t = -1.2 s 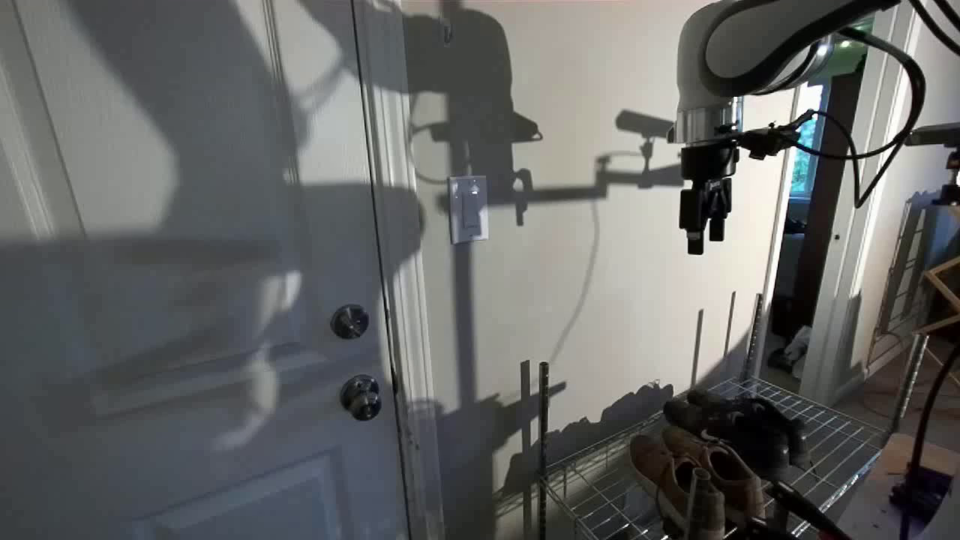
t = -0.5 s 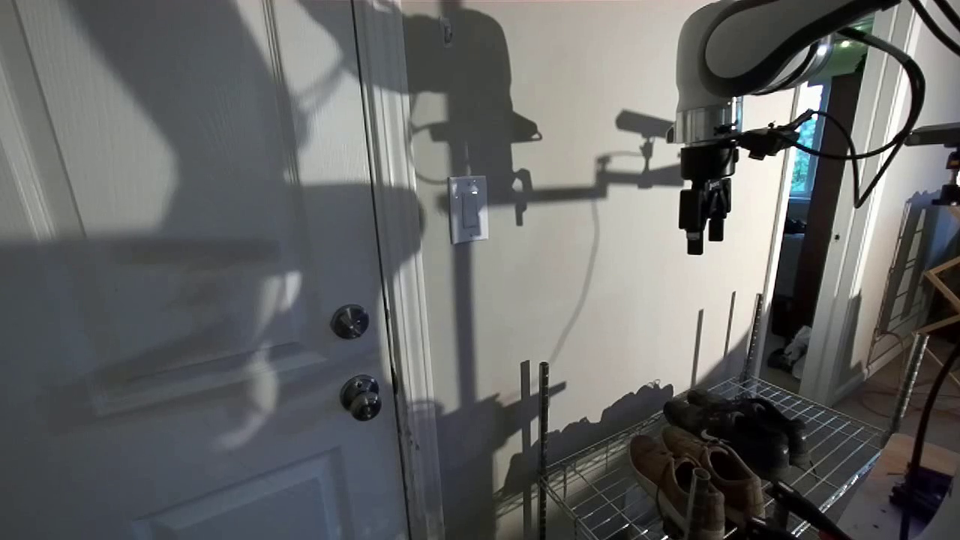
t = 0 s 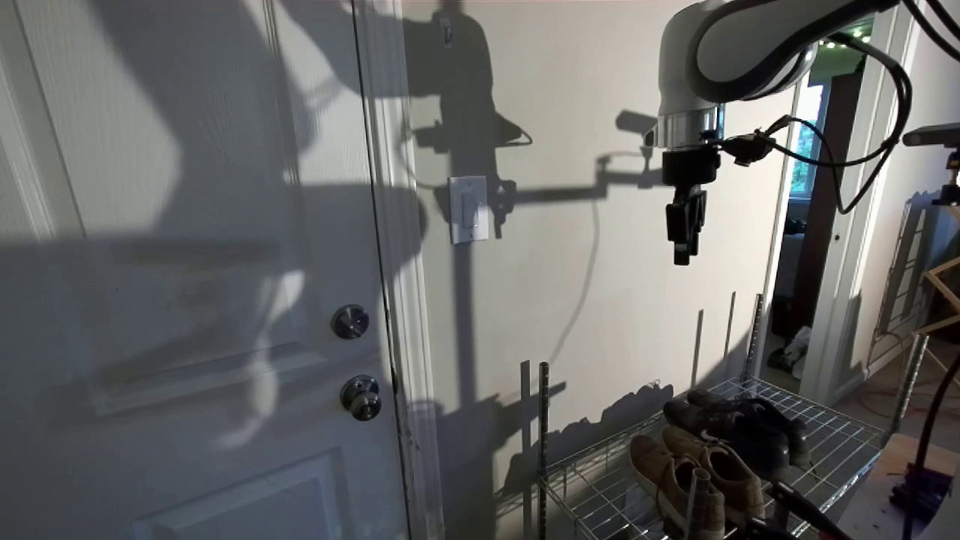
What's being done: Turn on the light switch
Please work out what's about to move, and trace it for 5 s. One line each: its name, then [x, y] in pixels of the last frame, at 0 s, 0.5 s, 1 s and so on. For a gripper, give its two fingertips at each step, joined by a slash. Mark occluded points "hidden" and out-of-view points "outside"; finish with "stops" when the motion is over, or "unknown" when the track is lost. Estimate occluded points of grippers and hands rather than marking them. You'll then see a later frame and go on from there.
gripper: [691, 254]/[682, 263] [638, 269]/[637, 271] [574, 259]/[573, 261] [557, 248]/[554, 251] [558, 247]/[553, 252] [526, 248]/[525, 248] [484, 221]/[483, 221] [490, 200]/[489, 201] [492, 190]/[491, 190] [486, 208]/[486, 208] [481, 204]/[480, 204]

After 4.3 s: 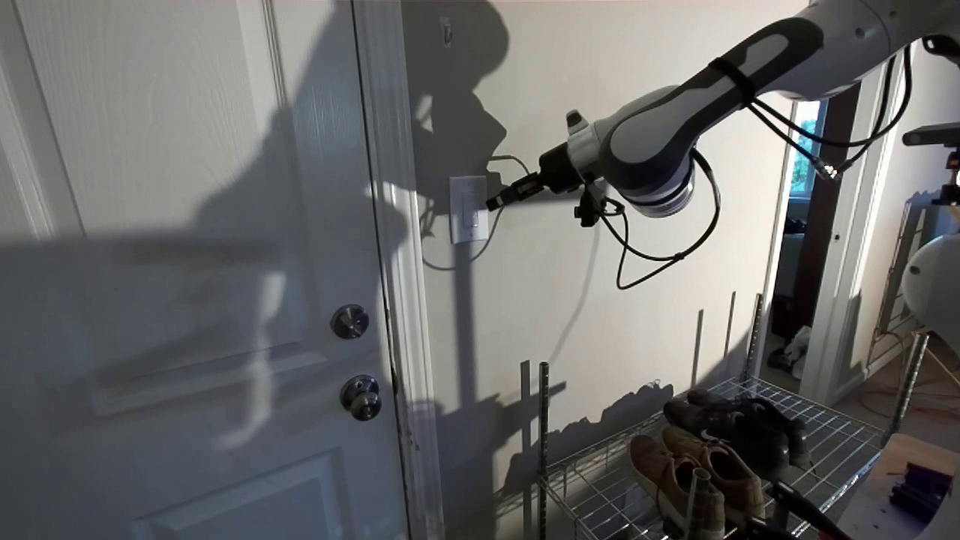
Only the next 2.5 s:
gripper: [489, 205]/[488, 205] [484, 202]/[483, 203] [477, 210]/[476, 211] [472, 201]/[471, 201] [466, 187]/[466, 188] [467, 188]/[466, 188]

